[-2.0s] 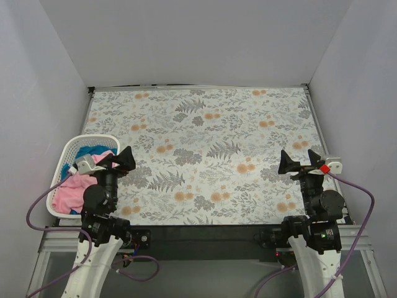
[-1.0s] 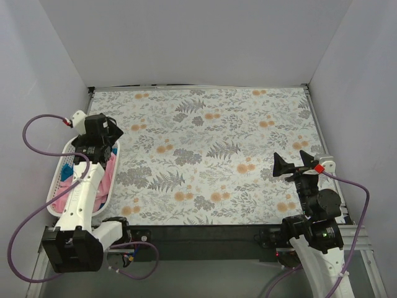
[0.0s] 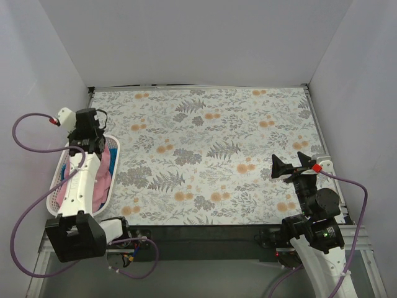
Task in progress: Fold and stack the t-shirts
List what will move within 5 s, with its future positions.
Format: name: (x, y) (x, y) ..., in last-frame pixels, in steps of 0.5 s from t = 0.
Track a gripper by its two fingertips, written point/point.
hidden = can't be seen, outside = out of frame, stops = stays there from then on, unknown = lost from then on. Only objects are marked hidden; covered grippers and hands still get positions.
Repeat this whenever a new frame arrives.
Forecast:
pink t-shirt: (86, 179) (153, 118) (226, 149) (229, 150) (229, 150) (229, 150) (229, 150) (229, 150) (229, 150) (236, 145) (242, 142)
robot's left gripper: (90, 136)/(91, 134) (174, 70)/(176, 70) (165, 153)/(179, 155) (158, 154)/(173, 154) (157, 153)/(172, 154) (159, 154)/(173, 155) (160, 156)/(174, 156) (160, 157)/(174, 158) (161, 157)/(175, 158) (190, 171)/(205, 171) (217, 181)/(232, 179)
robot's right gripper: (274, 154)/(297, 151) (273, 155)/(296, 152) (254, 159)/(273, 153) (238, 154)/(255, 153) (231, 131)/(238, 130) (228, 137)/(234, 137) (228, 137)/(235, 136) (226, 134)/(232, 132) (230, 133)/(230, 133) (258, 116)/(258, 116) (257, 139)/(257, 139)

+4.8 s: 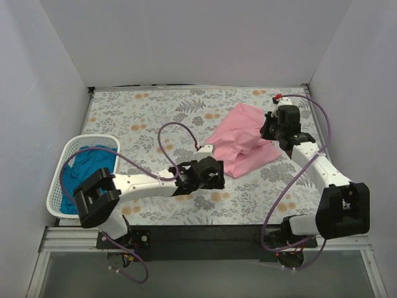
pink t-shirt: (242, 142) (242, 142) (239, 140) (197, 142) (191, 155) stops
robot's left gripper: (207, 180)/(224, 181) (220, 177)/(234, 174) (216, 168)/(217, 168) (183, 84)/(185, 84) (184, 161)/(190, 163) (154, 171)/(164, 165) (170, 145)/(180, 142) (168, 147)/(176, 146) (166, 147)/(175, 146) (167, 149)/(175, 148) (168, 151)/(170, 150)
robot's right gripper: (261, 130)/(261, 130) (257, 140)/(257, 140) (256, 138)/(256, 138) (267, 88)/(267, 88) (271, 150)/(271, 150) (269, 165)/(269, 165) (264, 169)/(264, 169) (262, 171)/(262, 171) stops

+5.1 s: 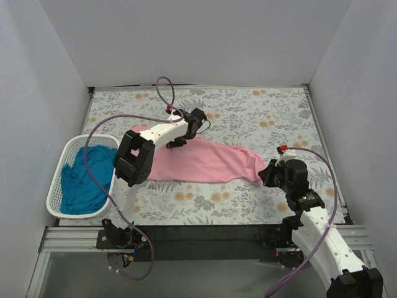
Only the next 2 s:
pink t-shirt: (192, 158) (189, 159) (186, 169) (185, 173) (190, 164)
robot's left gripper: (166, 146)/(168, 146) (138, 157)/(140, 156) (136, 186)/(143, 179) (149, 177)/(155, 173) (152, 163)/(157, 159)
robot's right gripper: (259, 172)/(259, 172) (266, 162)/(266, 162) (261, 171)/(261, 171) (259, 174)/(259, 174) (260, 175)/(260, 175)

